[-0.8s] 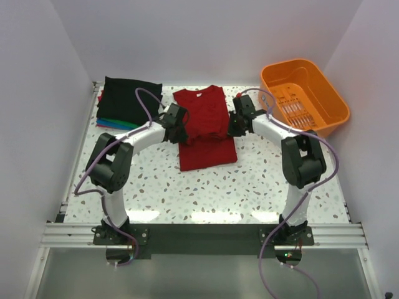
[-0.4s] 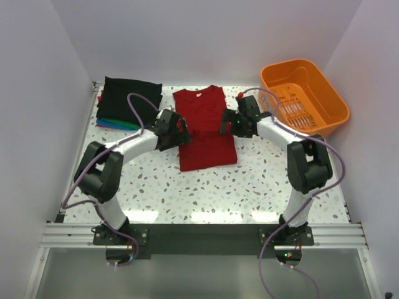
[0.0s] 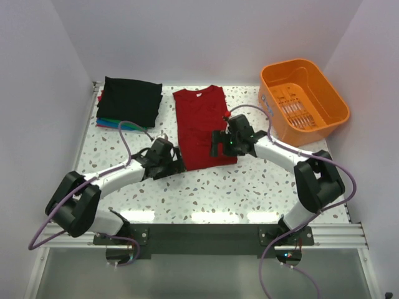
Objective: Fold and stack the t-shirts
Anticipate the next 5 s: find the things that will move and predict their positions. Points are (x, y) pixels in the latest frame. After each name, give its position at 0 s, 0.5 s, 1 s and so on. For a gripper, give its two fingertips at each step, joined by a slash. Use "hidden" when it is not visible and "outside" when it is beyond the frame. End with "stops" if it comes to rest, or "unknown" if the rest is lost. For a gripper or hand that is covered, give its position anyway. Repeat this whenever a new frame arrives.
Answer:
red t-shirt: (204, 128) (204, 128) (206, 137) (208, 150) (208, 146) (205, 138) (204, 136) (204, 136) (205, 135) (197, 125) (175, 107)
robot's left gripper: (167, 175)/(185, 169) (177, 171)/(189, 168) (186, 168)/(186, 168) (191, 200)/(191, 200) (182, 157)/(182, 157) (175, 128)/(175, 128) (163, 124)/(182, 118) (165, 146)/(183, 140) (181, 139)/(187, 138) (177, 122)/(177, 123) (161, 88)/(161, 88)
robot's right gripper: (211, 154)/(229, 154) (227, 158)/(244, 160) (230, 165)/(231, 165) (244, 188)/(244, 188) (237, 147)/(238, 147) (227, 116)/(227, 116) (214, 110)/(230, 114) (228, 141)/(245, 144) (233, 152)/(251, 154) (238, 159)/(257, 161) (240, 161)/(259, 162)

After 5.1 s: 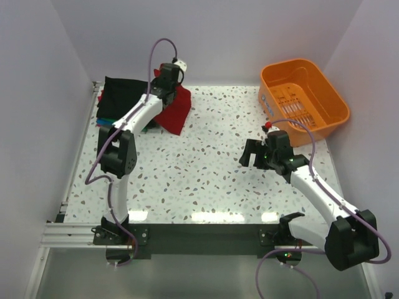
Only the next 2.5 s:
red t-shirt: (171, 105) (152, 96) (138, 93) (130, 96) stops
robot's left gripper: (157, 86)/(157, 86) (132, 76)/(132, 76) (111, 73)/(112, 73) (94, 90)/(112, 94) (89, 73)/(112, 68) (141, 151)/(162, 147)

